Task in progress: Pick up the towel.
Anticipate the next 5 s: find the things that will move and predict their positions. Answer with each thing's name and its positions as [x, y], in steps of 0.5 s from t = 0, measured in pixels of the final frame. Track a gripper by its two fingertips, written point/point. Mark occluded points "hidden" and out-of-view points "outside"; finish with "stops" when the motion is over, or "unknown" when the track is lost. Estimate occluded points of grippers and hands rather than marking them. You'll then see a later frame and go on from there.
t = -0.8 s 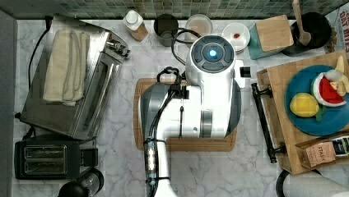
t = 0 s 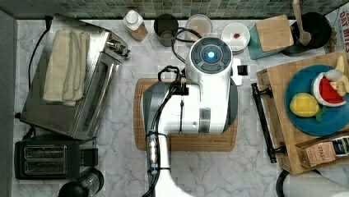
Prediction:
folded beige towel: [66, 67] [66, 67] [66, 67] [66, 67] [66, 67] [66, 67] [66, 66] [65, 65] [64, 64] [89, 70] [134, 70]
gripper: [200, 87]/[196, 84] [184, 71]/[180, 68] [152, 64]/[137, 58] [120, 74]/[90, 69] [96, 74]/[66, 71] [89, 73]/[60, 70] [83, 70]/[58, 68] [67, 64]/[58, 63] [68, 66]/[63, 65] [90, 74]/[85, 74] [135, 75]/[129, 74]

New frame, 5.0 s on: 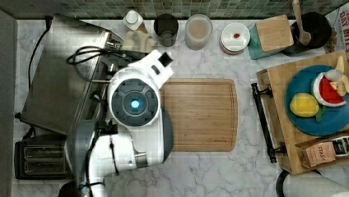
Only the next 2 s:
gripper: [135, 75]/[129, 74] [175, 86]/[170, 84] [190, 96]/[185, 94] stops

